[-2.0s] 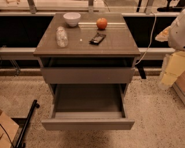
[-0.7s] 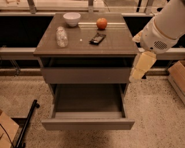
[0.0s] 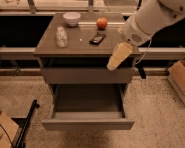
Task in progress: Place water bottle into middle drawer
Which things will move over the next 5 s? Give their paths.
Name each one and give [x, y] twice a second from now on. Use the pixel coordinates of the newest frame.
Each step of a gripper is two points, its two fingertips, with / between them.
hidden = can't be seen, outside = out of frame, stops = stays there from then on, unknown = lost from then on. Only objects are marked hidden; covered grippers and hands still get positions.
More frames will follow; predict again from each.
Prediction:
robot gripper with yellow fingers: [110, 68]/[118, 30] [100, 57]/[110, 22] [90, 46]/[102, 14] [83, 45]/[97, 16] [71, 42]/[87, 19] [65, 41]/[80, 21] [60, 40]/[75, 23] [55, 42]/[71, 26] [50, 45]/[67, 28] [55, 42]/[66, 32] [60, 39]/[68, 33]

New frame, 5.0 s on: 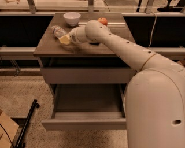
clear plastic water bottle: [61, 34] [64, 31] [68, 24] [71, 29] [72, 41] [74, 55] [75, 69] [79, 75] [83, 82] [87, 87] [90, 90]
robot gripper with yellow fingers: [60, 39]/[68, 33] [64, 36]/[72, 30] [71, 31]/[78, 23] [78, 38]/[83, 25] [83, 48]/[85, 34] [85, 59]/[85, 46] [88, 71]/[85, 59] [91, 77]/[89, 66] [94, 84]/[92, 73] [97, 90]/[96, 79] [100, 93]/[99, 83]

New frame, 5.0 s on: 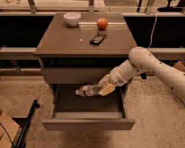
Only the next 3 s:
clear plastic water bottle: [90, 90] [91, 93] [91, 96] [92, 99] [92, 102] [92, 106] [92, 110]
robot gripper with yellow fingers: [100, 93]/[99, 83] [100, 96]/[100, 86] [99, 99]/[99, 90] [99, 102]/[99, 94] [98, 105]/[99, 97] [98, 108]/[99, 100] [98, 111]/[99, 103]

